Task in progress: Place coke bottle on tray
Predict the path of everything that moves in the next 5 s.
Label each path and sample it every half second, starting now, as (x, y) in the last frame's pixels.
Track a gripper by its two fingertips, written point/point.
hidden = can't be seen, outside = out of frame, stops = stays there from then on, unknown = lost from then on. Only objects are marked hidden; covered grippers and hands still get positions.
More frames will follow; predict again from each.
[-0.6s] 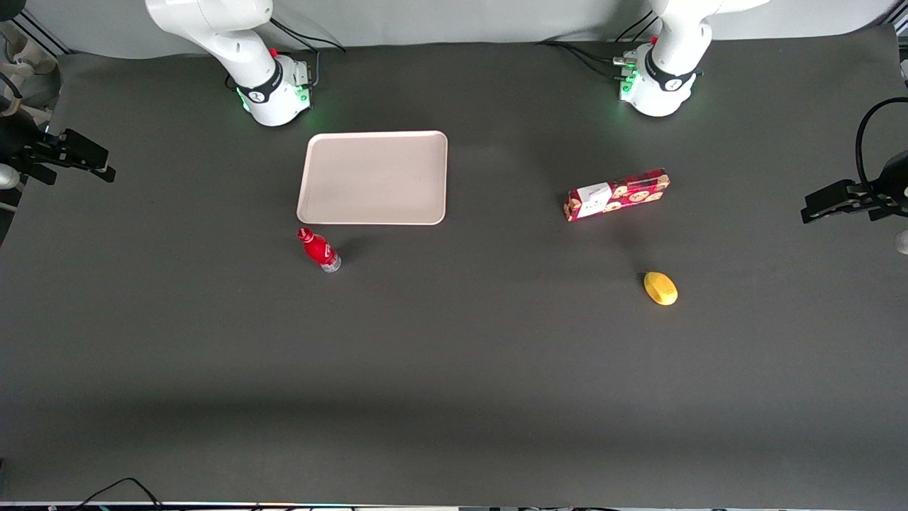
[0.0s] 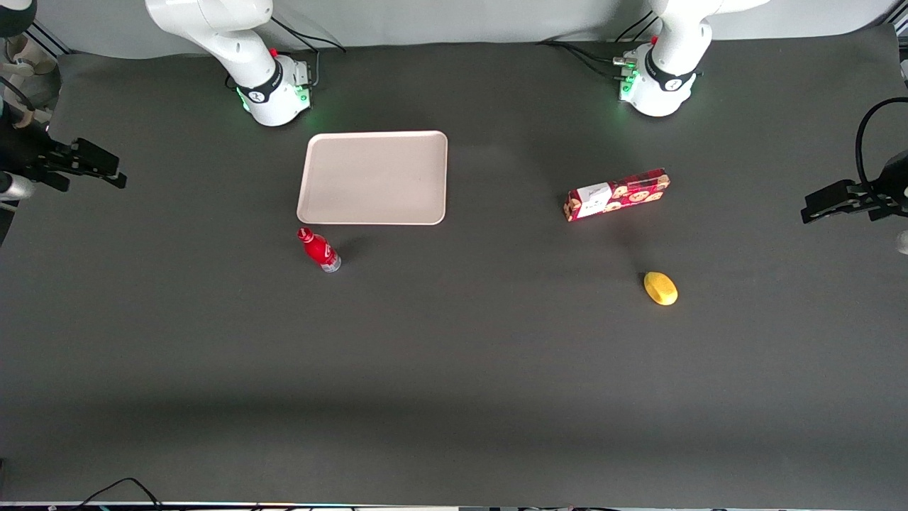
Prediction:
red coke bottle: (319, 250) (319, 250) (319, 250) (319, 250) (319, 250) (319, 250) (319, 250) (304, 249) (252, 232) (243, 189) (249, 138)
gripper: (71, 187)/(123, 184) (182, 213)/(228, 209) (253, 231)/(296, 228) (274, 238)/(314, 235) (286, 240)/(325, 238) (293, 241)/(324, 238) (302, 242)/(316, 240) (292, 239)/(307, 238) (227, 221)/(244, 221) (191, 167)/(211, 167) (221, 116)/(239, 117)

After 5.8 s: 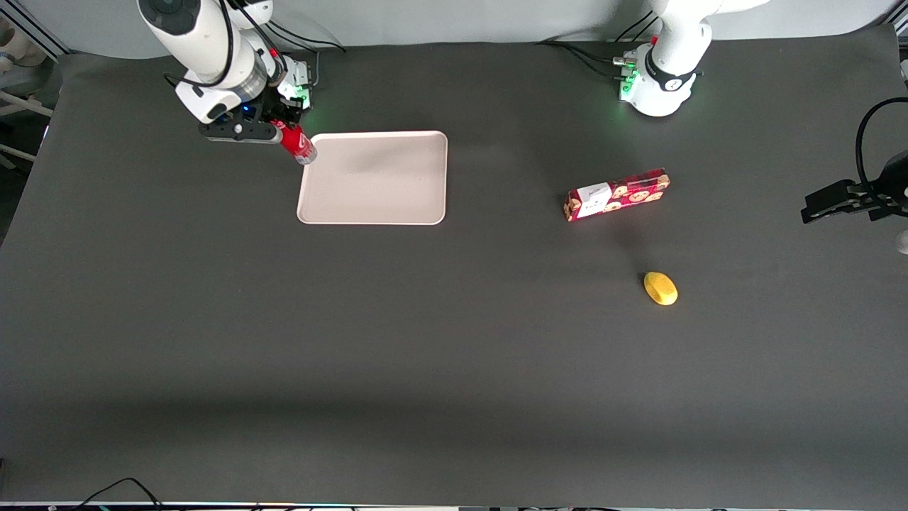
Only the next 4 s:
red coke bottle: (294, 141) (308, 159) (315, 167) stops
gripper: (277, 124)/(292, 125) (290, 147)/(304, 148) (302, 154)/(315, 155) (305, 159)/(318, 160) (297, 158)/(333, 160) (290, 156)/(329, 158) (223, 178)/(269, 181) (159, 256)/(208, 261) (82, 260)/(132, 266)

